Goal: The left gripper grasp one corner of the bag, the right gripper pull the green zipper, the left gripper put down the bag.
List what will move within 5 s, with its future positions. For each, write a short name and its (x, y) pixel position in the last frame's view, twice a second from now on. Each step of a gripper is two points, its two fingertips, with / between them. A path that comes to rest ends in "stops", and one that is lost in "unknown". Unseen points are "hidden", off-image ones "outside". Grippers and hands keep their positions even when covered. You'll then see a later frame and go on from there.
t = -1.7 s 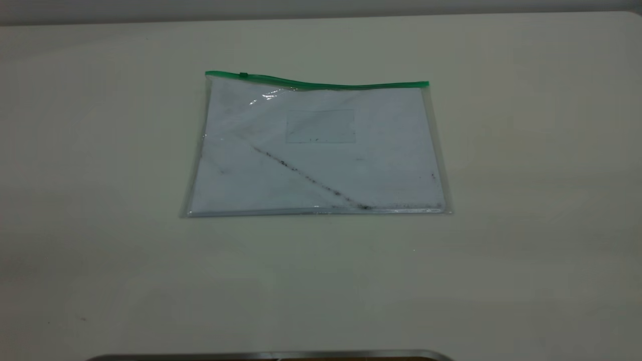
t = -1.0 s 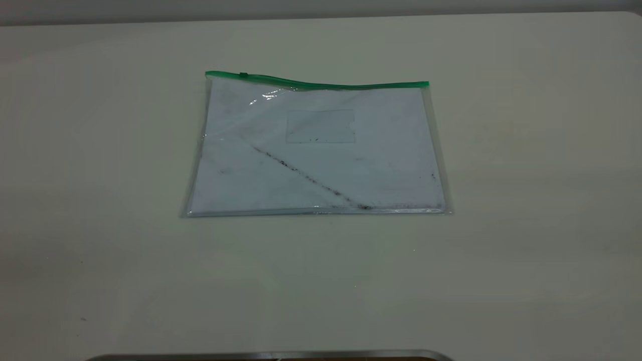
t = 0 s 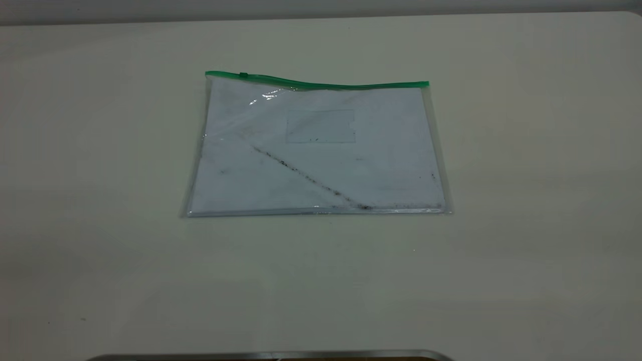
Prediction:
clear plastic bag with green zipper: (318, 147) (318, 147) (318, 147) (318, 147) (318, 147) (318, 147) (318, 147) (317, 146) (315, 144) (313, 144) (335, 170)
robot's left gripper: outside outside outside (24, 11)/(71, 5) (131, 45)/(162, 40) (186, 75)/(212, 72) (208, 98)/(231, 94) (228, 91)/(246, 89) (250, 78)/(251, 79) (261, 52)/(260, 54) (313, 65)/(312, 68)
robot's right gripper: outside outside outside outside outside outside outside outside outside outside (477, 38)/(515, 18)

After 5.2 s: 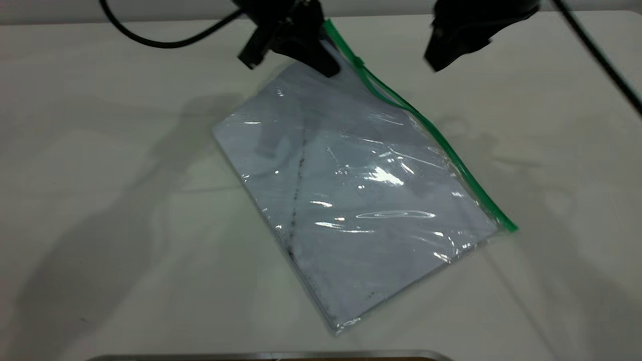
clear plastic bag with green zipper: (352, 183) (366, 183) (374, 184) (382, 185) (390, 187) (393, 183) (400, 170) (393, 174) (386, 177) (372, 179) (355, 181)
robot's left gripper: (342, 72)/(340, 75) (370, 62)/(369, 65) (391, 64)/(390, 68) (396, 63)/(395, 66) (397, 64)/(395, 67) (400, 56)/(398, 59) (388, 42)/(387, 45) (342, 48)/(341, 51) (311, 70)/(310, 73) (308, 71)/(307, 74) (301, 49)/(302, 73)
robot's right gripper: (432, 65)/(465, 43) (396, 73)/(425, 51) (380, 64)/(409, 43) (387, 57)/(403, 46) (395, 59)/(399, 56) (418, 57)/(419, 56) (446, 74)/(447, 74) (504, 124)/(505, 123) (540, 142)/(541, 141) (537, 133)/(543, 130) (515, 118)/(545, 101)

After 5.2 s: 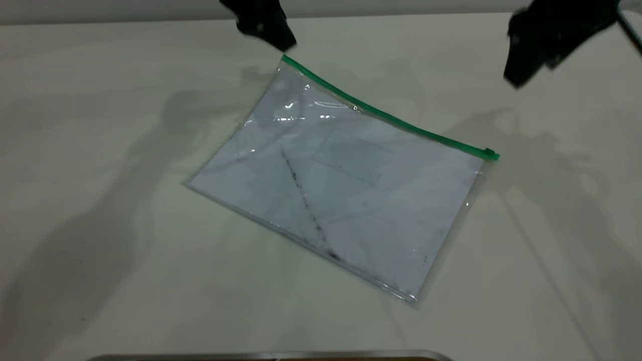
robot's left gripper: (284, 19)/(294, 45) outside outside outside outside outside outside outside outside outside outside
robot's right gripper: (513, 80)/(545, 61) outside outside outside outside outside outside stops

